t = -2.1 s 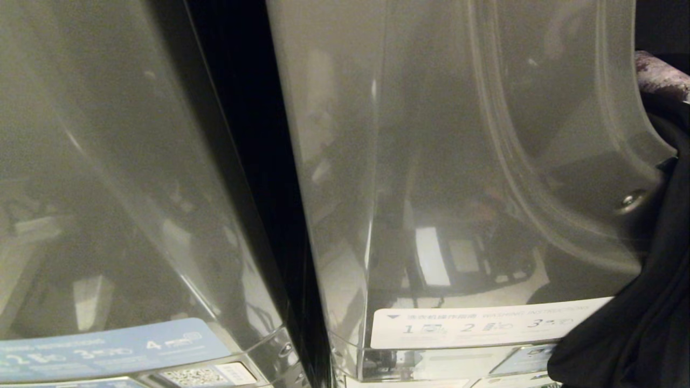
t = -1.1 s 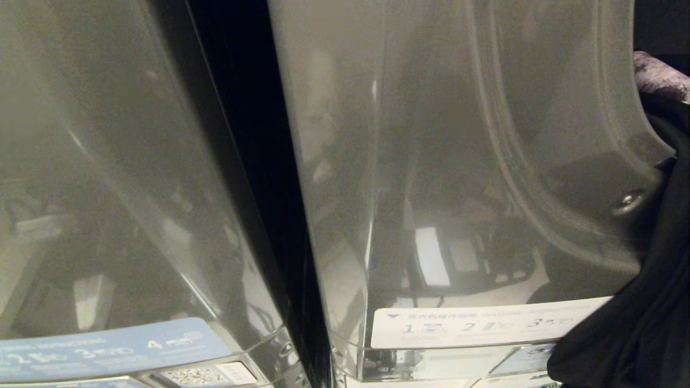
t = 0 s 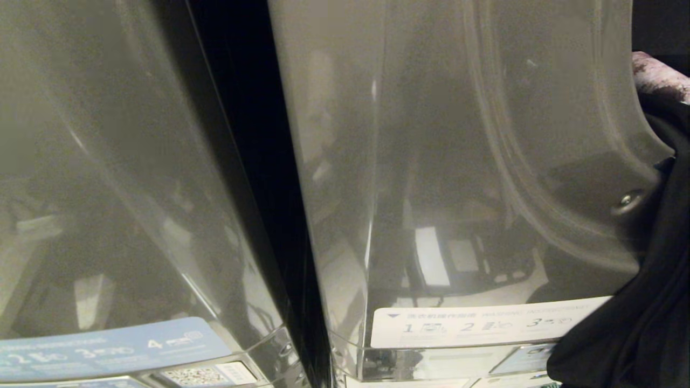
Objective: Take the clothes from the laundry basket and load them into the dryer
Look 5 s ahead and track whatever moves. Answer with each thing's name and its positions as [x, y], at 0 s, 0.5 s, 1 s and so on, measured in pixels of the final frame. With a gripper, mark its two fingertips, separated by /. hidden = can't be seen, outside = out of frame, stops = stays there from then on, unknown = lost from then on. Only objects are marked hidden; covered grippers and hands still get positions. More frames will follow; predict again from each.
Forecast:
black garment: [650, 269] [650, 269] [650, 269] [652, 269] [662, 259] [671, 195] [671, 86] [668, 70] [668, 75] [668, 82] [668, 89]

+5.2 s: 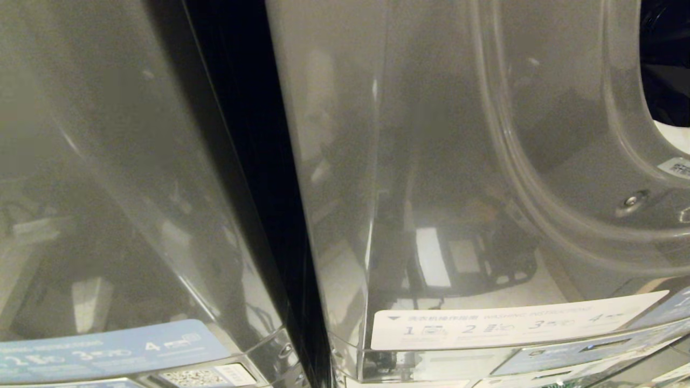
black garment: [668, 92] [666, 95] [664, 97] [662, 101] [662, 101] [661, 102] [659, 102] [657, 102] [651, 103] stops

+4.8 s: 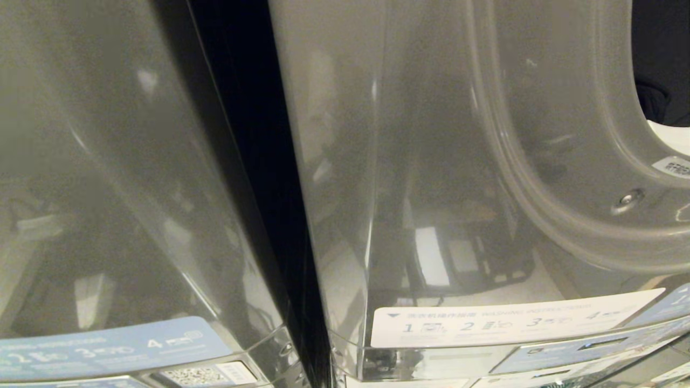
black garment: [651, 103] [651, 103] [651, 103] [651, 103] [651, 103] [651, 103] [651, 103] [651, 103] [647, 104] [611, 112] [566, 124]

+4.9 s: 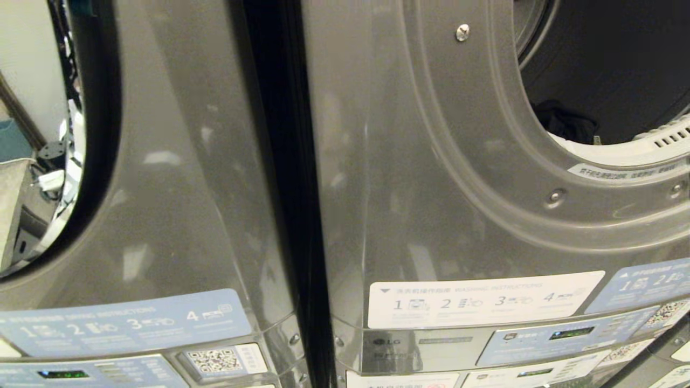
black garment: [566, 124] [563, 125] [533, 113] [508, 101] [485, 89] [471, 82] [465, 81] [429, 81] [392, 81] [356, 82] [321, 83]
round dryer door: hidden hidden hidden hidden hidden [678, 59] [675, 59] [662, 59] [643, 56] [620, 55] [597, 54]

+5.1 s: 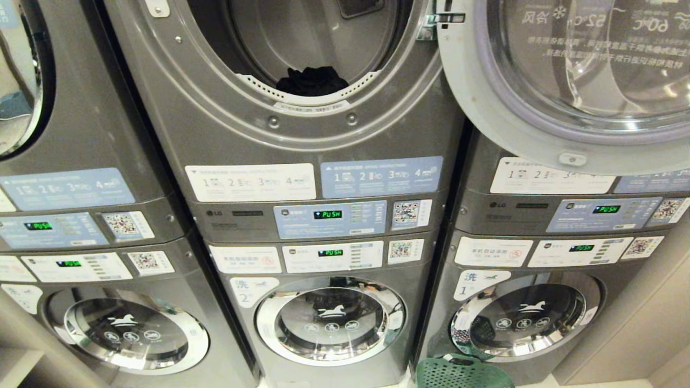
black garment: [312, 83] [278, 83] [244, 84] stops
round dryer door: [591, 54] [553, 51] [515, 48] [506, 48] stops

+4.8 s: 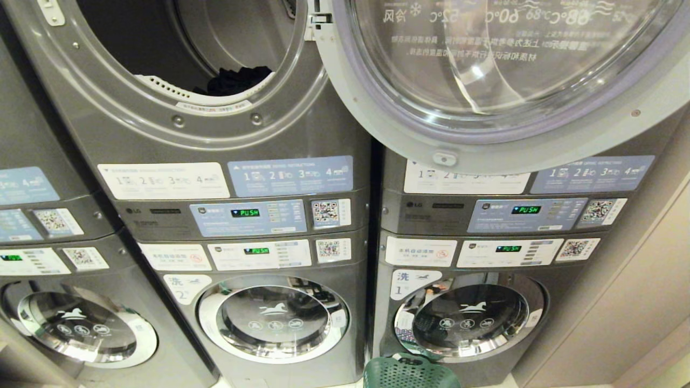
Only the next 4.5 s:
round dryer door: [505, 48] [505, 49] [506, 50] [507, 58] [498, 70] [480, 78] [471, 80] [466, 81] [418, 85] [208, 91]
right gripper: outside outside outside outside outside outside outside outside [582, 78]/[595, 52] [178, 36]/[185, 17]

